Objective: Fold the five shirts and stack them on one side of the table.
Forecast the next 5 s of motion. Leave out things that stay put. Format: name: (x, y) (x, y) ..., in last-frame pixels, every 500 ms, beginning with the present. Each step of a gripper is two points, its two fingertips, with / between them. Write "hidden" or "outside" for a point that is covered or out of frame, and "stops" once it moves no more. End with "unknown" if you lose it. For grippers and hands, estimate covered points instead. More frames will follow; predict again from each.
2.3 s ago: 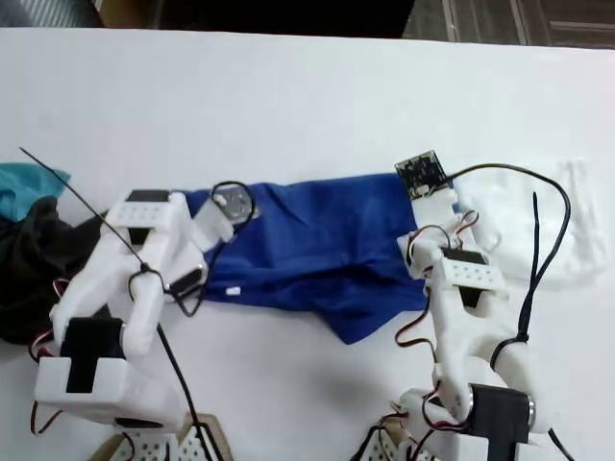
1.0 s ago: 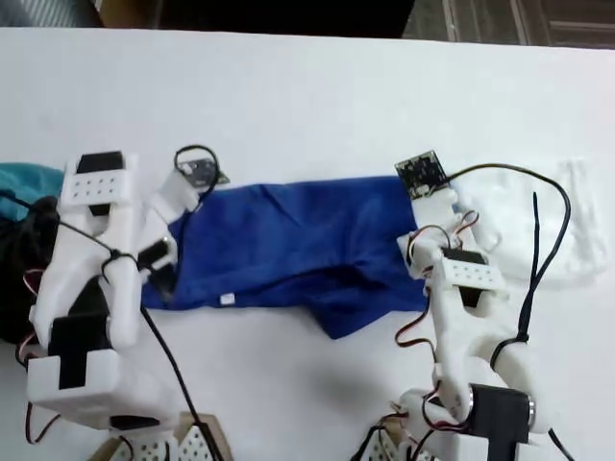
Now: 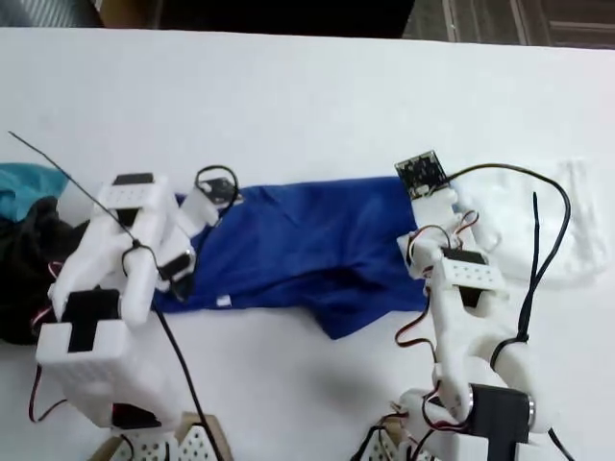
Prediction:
left gripper: (194, 272)/(183, 298) (185, 269)/(179, 279) (182, 265)/(174, 279) (186, 271)/(176, 295) (190, 280)/(180, 304) (179, 274)/(172, 284) (164, 269)/(159, 275) (163, 276)/(157, 293) (175, 263)/(168, 294) (202, 234)/(198, 257) (225, 211)/(221, 227)
right gripper: (420, 239)/(423, 247) (420, 239)/(423, 247) (420, 239)/(423, 247) (420, 239)/(423, 247) (420, 239)/(423, 247) (420, 239)/(423, 247) (420, 239)/(423, 247) (420, 239)/(423, 247) (408, 250)/(413, 260) (379, 276)/(389, 292) (355, 296)/(369, 316)

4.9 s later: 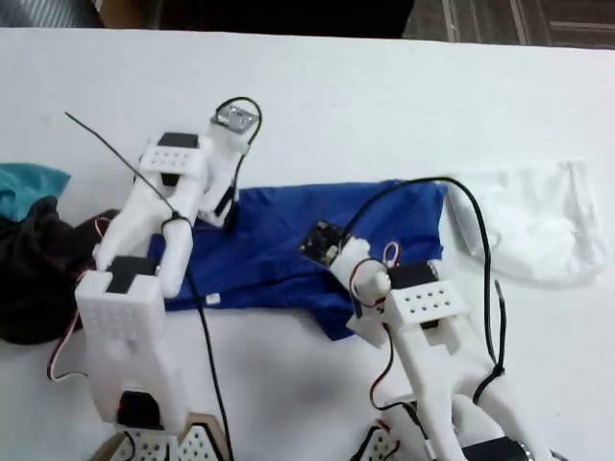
left gripper: (225, 211)/(221, 228) (226, 210)/(222, 226) (227, 209)/(224, 224) (228, 207)/(225, 222) (228, 207)/(225, 222) (228, 207)/(225, 222) (228, 207)/(225, 222) (228, 207)/(225, 222) (223, 207)/(220, 223) (216, 207)/(214, 225) (213, 232)/(207, 261)
right gripper: (356, 298)/(369, 318) (353, 287)/(368, 309) (351, 277)/(367, 299) (350, 270)/(366, 292) (350, 273)/(364, 292) (350, 277)/(362, 293) (342, 279)/(351, 291) (321, 287)/(332, 297) (332, 275)/(345, 290) (351, 260)/(366, 279) (358, 251)/(373, 272)

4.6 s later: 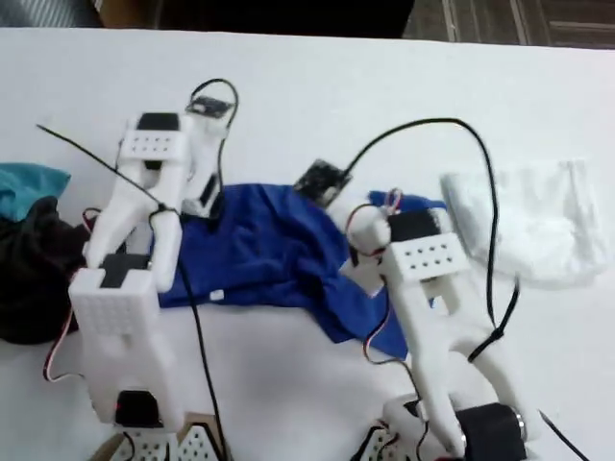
left gripper: (215, 206)/(212, 226) (212, 238)/(206, 269) (209, 270)/(199, 313) (177, 262)/(170, 302) (176, 235)/(168, 274) (200, 242)/(189, 281) (201, 275)/(191, 313) (188, 274)/(180, 302) (184, 264)/(177, 291) (185, 264)/(177, 299) (183, 271)/(176, 297)
right gripper: (355, 256)/(370, 277) (358, 249)/(374, 271) (362, 242)/(378, 265) (381, 235)/(392, 255) (374, 226)/(386, 247) (369, 224)/(381, 245) stops

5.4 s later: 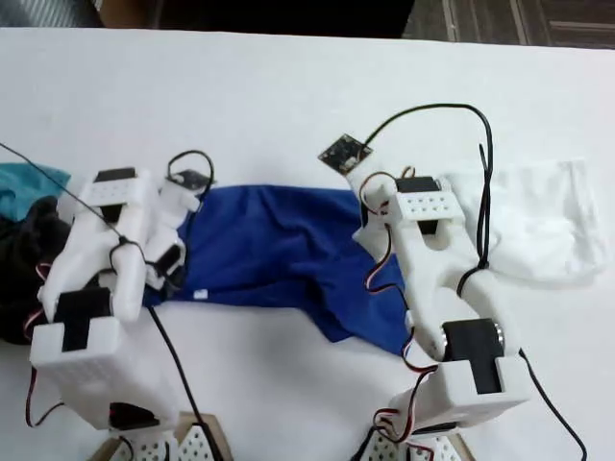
left gripper: (181, 278)/(174, 288) (172, 278)/(166, 286) (168, 270)/(160, 303) (206, 214)/(199, 234) (216, 215)/(211, 234) (213, 221)/(208, 243) (211, 220)/(206, 243) (210, 211)/(206, 229) (201, 211)/(196, 234) (201, 213)/(196, 234) (203, 216)/(200, 233)
right gripper: (369, 224)/(381, 245) (369, 224)/(381, 245) (369, 225)/(381, 246) (363, 244)/(377, 264) (334, 302)/(350, 319) (364, 251)/(376, 268) (382, 213)/(390, 230) (383, 196)/(389, 208) (345, 209)/(357, 232) (330, 235)/(346, 260) (323, 262)/(342, 285)

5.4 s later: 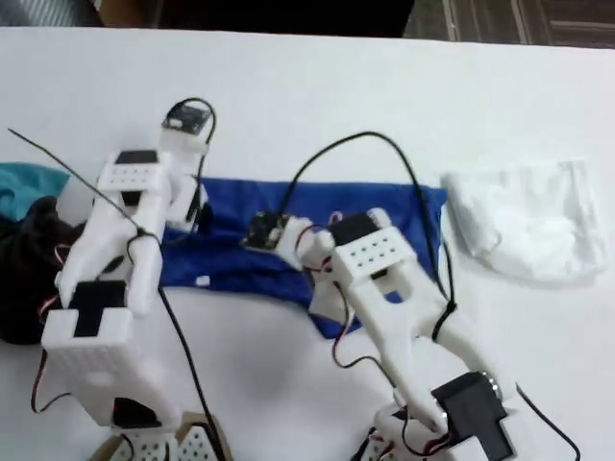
left gripper: (205, 218)/(203, 232) (205, 220)/(203, 237) (205, 220)/(203, 237) (205, 220)/(203, 237) (205, 220)/(203, 237) (200, 214)/(198, 232) (194, 206)/(192, 225) (223, 220)/(219, 239) (220, 223)/(217, 243) (215, 222)/(211, 243) (210, 222)/(206, 242)
right gripper: (318, 284)/(338, 305) (316, 283)/(336, 304) (321, 289)/(340, 309) (320, 287)/(335, 303) (320, 282)/(332, 295) (320, 290)/(331, 301) (320, 302)/(330, 310) (318, 306)/(334, 321) (327, 331)/(345, 346) (323, 320)/(341, 337) (319, 310)/(338, 328)

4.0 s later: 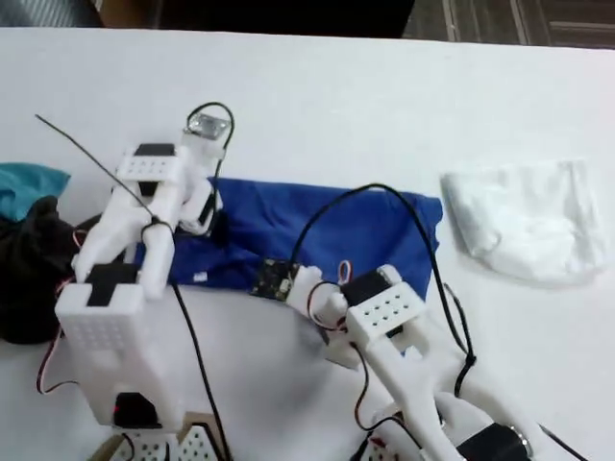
blue shirt: (296, 251) (296, 250) (295, 250) (295, 249) (294, 245) (291, 231) (289, 225) stops
left gripper: (220, 223)/(217, 243) (215, 222)/(211, 243) (210, 222)/(206, 242) stops
right gripper: (327, 331)/(345, 346) (323, 320)/(341, 337) (319, 310)/(338, 328) (322, 305)/(335, 318) (325, 289)/(332, 296) (318, 223)/(324, 230) (330, 177)/(336, 186) (342, 183)/(350, 200) (353, 201)/(364, 227) (368, 195)/(377, 213) (381, 184)/(387, 197)

